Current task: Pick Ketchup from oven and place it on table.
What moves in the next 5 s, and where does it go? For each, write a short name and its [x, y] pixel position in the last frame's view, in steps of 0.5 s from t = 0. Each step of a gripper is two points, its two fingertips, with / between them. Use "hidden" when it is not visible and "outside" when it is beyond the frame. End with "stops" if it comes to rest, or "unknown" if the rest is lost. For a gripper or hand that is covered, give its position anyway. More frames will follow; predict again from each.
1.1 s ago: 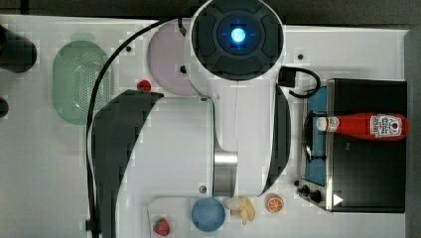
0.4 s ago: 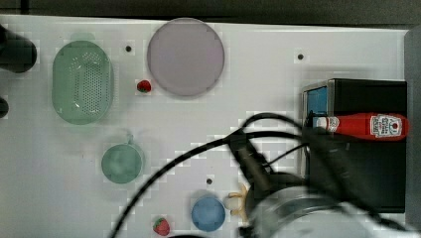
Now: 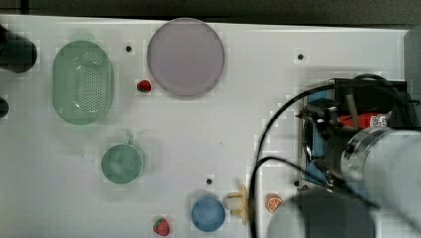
gripper: [325, 165]/[311, 118] [364, 172]/[361, 133] [409, 154]/[411, 116] [389, 147]/[393, 112] [379, 139]/[383, 111] [378, 146]/[381, 122] [402, 147]/[402, 119] [344, 124]/[334, 90] [228, 116]/[209, 91] [215, 130]/[200, 109] [230, 148]/[220, 131]

